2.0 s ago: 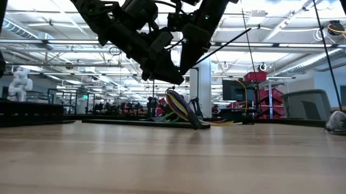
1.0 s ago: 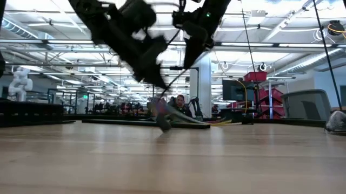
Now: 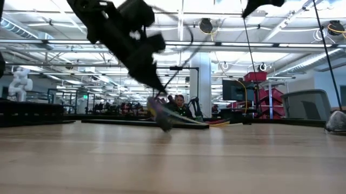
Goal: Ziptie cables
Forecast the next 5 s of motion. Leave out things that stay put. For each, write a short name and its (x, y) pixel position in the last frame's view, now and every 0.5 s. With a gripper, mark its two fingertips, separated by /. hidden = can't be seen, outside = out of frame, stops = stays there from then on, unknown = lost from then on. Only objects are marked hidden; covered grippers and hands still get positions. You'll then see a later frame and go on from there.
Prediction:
multicolored cable bundle: (174, 114) (171, 95) (170, 83) (169, 82) (170, 81) (170, 80) (171, 81) (170, 81) (170, 81) (171, 79) (174, 75)
black zip tie: (185, 64) (177, 33) (172, 14) (173, 13) (173, 12) (174, 10) (174, 9) (174, 9) (174, 9) (172, 6) (171, 6)
robot's left gripper: (168, 91)/(168, 91) (169, 38)/(169, 38) (168, 36)/(168, 36) (170, 33)/(170, 33) (171, 31)/(171, 31) (172, 30)/(172, 30) (174, 32)/(174, 32) (171, 31)/(171, 31) (171, 31)/(171, 31) (171, 30)/(171, 30) (172, 27)/(172, 27)
robot's right gripper: (241, 20)/(241, 20) (207, 28)/(207, 28) (169, 24)/(174, 34) (165, 26)/(169, 33) (166, 24)/(168, 28) (165, 23)/(167, 27) (159, 21)/(159, 21) (159, 24)/(160, 26) (159, 22)/(161, 27) (161, 18)/(163, 23) (163, 12)/(166, 19)

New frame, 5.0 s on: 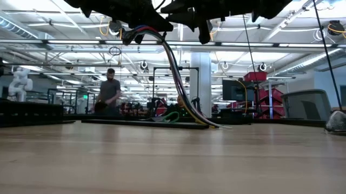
multicolored cable bundle: (174, 75) (174, 75) (174, 76) (178, 72) (175, 77) (171, 81) (162, 92) (166, 89) (168, 88) (167, 80) (167, 70)
black zip tie: (171, 6) (171, 6) (171, 6) (171, 7) (172, 8) (174, 13) (173, 27) (174, 23) (176, 20) (173, 16) (168, 11)
robot's left gripper: (172, 27)/(172, 27) (173, 26)/(173, 26) (172, 28)/(173, 26) (165, 44)/(167, 37) (169, 37)/(171, 31) (168, 42)/(169, 42) (160, 64)/(160, 64) (162, 60)/(162, 60) (168, 50)/(168, 50) (172, 41)/(172, 41) (171, 34)/(171, 34)
robot's right gripper: (163, 12)/(166, 19) (164, 17)/(165, 19) (164, 20)/(165, 20) (164, 18)/(164, 18) (164, 20)/(164, 20) (165, 22)/(165, 22) (166, 29)/(166, 29) (172, 29)/(172, 29) (172, 27)/(175, 34) (165, 28)/(169, 34) (162, 31)/(164, 34)

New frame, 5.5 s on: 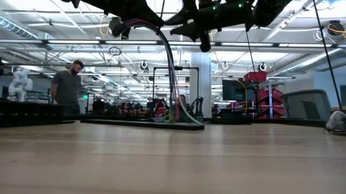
multicolored cable bundle: (167, 60) (167, 60) (167, 57) (166, 54) (165, 53) (162, 58) (154, 76) (144, 108) (138, 120) stops
black zip tie: (163, 6) (162, 6) (162, 6) (162, 4) (162, 4) (160, 6) (144, 32) (107, 90) (70, 108) (59, 105) (59, 105)
robot's left gripper: (164, 22)/(164, 22) (163, 21)/(163, 21) (165, 15)/(165, 15) (166, 10)/(166, 10) (166, 10)/(166, 10) (163, 17)/(164, 15) (158, 35)/(158, 35) (165, 15)/(167, 8) (118, 11)/outside (90, 20)/(90, 11) (89, 22)/(89, 14)
robot's right gripper: (166, 24)/(170, 31) (163, 3)/(165, 13) (160, 3)/(162, 12) outside/(160, 2) outside outside (158, 3)/(158, 3) (157, 4)/(159, 13) (191, 45)/(198, 54) (156, 55)/(164, 66) (130, 89)/(142, 94)

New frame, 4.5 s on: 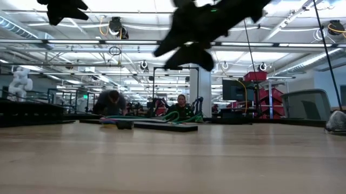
robot's left gripper: (90, 20)/(90, 11) (89, 22)/(89, 14) (86, 26)/(86, 19) (86, 26)/(86, 19) (86, 26)/(86, 19) (86, 26)/(86, 18) outside outside (71, 22)/(69, 13) (38, 71)/(38, 71) (74, 76)/(74, 76)
robot's right gripper: (156, 55)/(164, 66) (130, 89)/(142, 94) (146, 117)/(146, 117) (178, 139)/(178, 139) (229, 122)/(229, 122) (112, 71)/(112, 71) (57, 62)/(63, 78) (44, 87)/(53, 102) (66, 67)/(77, 78) (150, 58)/(153, 59) (160, 56)/(160, 56)

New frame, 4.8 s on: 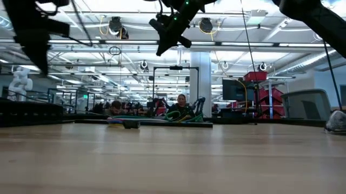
multicolored cable bundle: (145, 120) (145, 120) (145, 120) (151, 121) (166, 123) (176, 123) stops
black zip tie: (65, 106) (65, 106) (65, 106) (75, 112) (87, 123) (84, 128) stops
black slotted cable duct: (27, 114) (27, 114) (28, 114) (42, 114) (64, 115) stops
robot's left gripper: (47, 74)/(48, 75) (75, 84)/(75, 84) (55, 100)/(55, 100) (70, 117)/(70, 117) (150, 80)/(150, 80) (105, 37)/(105, 37) (6, 41)/(6, 41) outside outside outside outside
robot's right gripper: (158, 54)/(158, 54) (162, 57)/(162, 57) (165, 59)/(165, 59) (171, 53)/(171, 53) (192, 40)/(192, 40) (208, 29)/(208, 29) (201, 36)/(201, 36) (196, 65)/(196, 65) (196, 67)/(196, 68) (124, 63)/(130, 81) (118, 88)/(130, 109)

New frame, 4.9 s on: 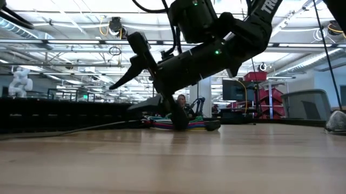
black zip tie: (84, 128) (85, 128) (86, 128) (90, 129) (91, 129) (90, 129) (90, 129) (90, 129) (90, 129) (84, 130) (82, 130)
black slotted cable duct: (67, 116) (64, 116) (61, 115) (66, 89) (86, 89) (257, 109) (257, 118) (257, 118) (257, 118) (241, 101) (238, 96)
robot's right gripper: (115, 88)/(128, 108) (125, 91)/(136, 112) (127, 104)/(135, 113) (128, 69)/(128, 69) (204, 53)/(204, 53) (166, 45)/(172, 51) (222, 69)/(230, 74) (241, 68)/(256, 72) (249, 104)/(263, 102) (255, 111)/(255, 111) (251, 91)/(251, 91)

